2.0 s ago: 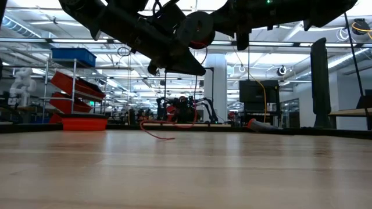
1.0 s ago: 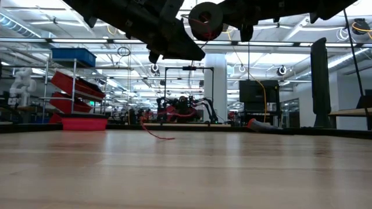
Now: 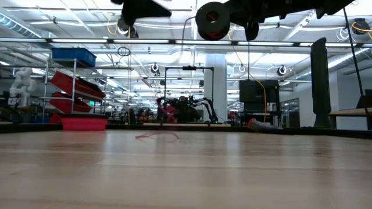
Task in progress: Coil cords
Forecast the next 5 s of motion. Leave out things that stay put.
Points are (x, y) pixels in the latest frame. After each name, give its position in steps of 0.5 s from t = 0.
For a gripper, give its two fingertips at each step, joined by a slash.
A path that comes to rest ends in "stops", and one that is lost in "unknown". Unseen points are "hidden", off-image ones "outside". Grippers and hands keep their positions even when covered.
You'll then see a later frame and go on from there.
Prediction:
black wire spool: (213, 21) (214, 18) (214, 18) (213, 19) (212, 21) (213, 21) (213, 22) (199, 12) (186, 1) hidden hidden
red cord: (167, 90) (166, 89) (166, 89) (166, 89) (166, 90) (167, 90) (167, 90) (161, 89) (155, 87) (152, 85) (151, 85)
robot's left gripper: (171, 17)/(171, 1) outside (194, 3)/outside outside (203, 10)/(207, 1) (205, 7)/(206, 4) (205, 7)/(205, 7) outside outside outside outside
robot's right gripper: (212, 14)/(212, 14) (212, 8)/(212, 8) (212, 8)/(212, 8) (212, 8)/(212, 8) (211, 11)/(211, 11) (211, 12)/(211, 12) (213, 6)/(212, 8) (233, 1)/(231, 10) (204, 25)/(202, 32) (133, 55)/(139, 60) (129, 78)/(136, 78)

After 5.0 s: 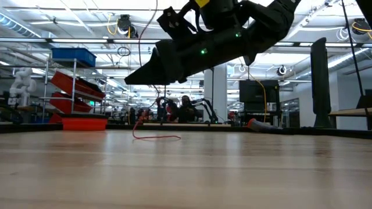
red cord: (151, 85) (144, 81) (142, 78) (143, 79) (148, 80) (180, 77) (251, 58) (272, 39) (267, 38) (271, 37) (271, 36)
robot's right gripper: (129, 78)/(136, 78) (134, 58)/(142, 59) (134, 66)/(142, 66) (133, 73)/(138, 73) (137, 77)/(137, 77) (189, 62)/(189, 62) (233, 18)/(233, 18) outside outside outside outside

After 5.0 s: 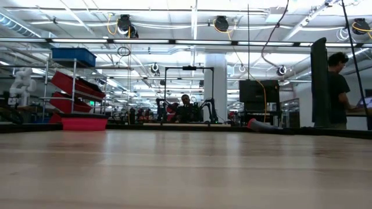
red cord: (271, 36) (235, 28) (213, 18) (206, 24) (213, 29) (221, 26) (220, 24) (234, 19) (248, 10) (239, 8) (231, 7)

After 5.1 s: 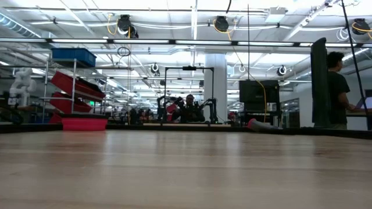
red cord: (229, 6) (201, 19) (185, 25) (178, 26) (170, 28) (169, 31) (191, 34) (176, 40) (166, 40) (166, 42) (173, 46)

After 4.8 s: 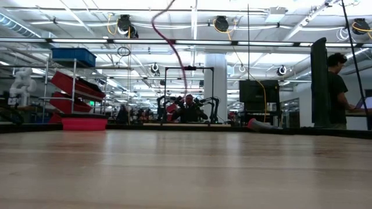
red cord: (171, 45) (174, 46) (174, 46) (173, 46) (172, 45) (172, 44) (174, 46) (168, 45) (174, 46) (186, 41) (194, 31)

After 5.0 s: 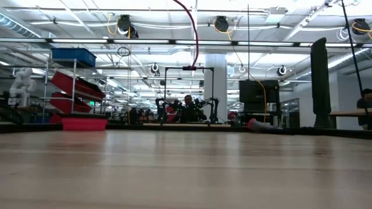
red cord: (194, 31) (194, 33) (186, 40) (178, 47) (166, 53) (162, 49) (140, 44) (119, 35) (104, 30) (98, 27) (91, 24)
robot's left gripper: outside outside outside outside (193, 18)/(193, 18) (189, 16)/(189, 16) (176, 22)/(176, 22) outside outside outside outside

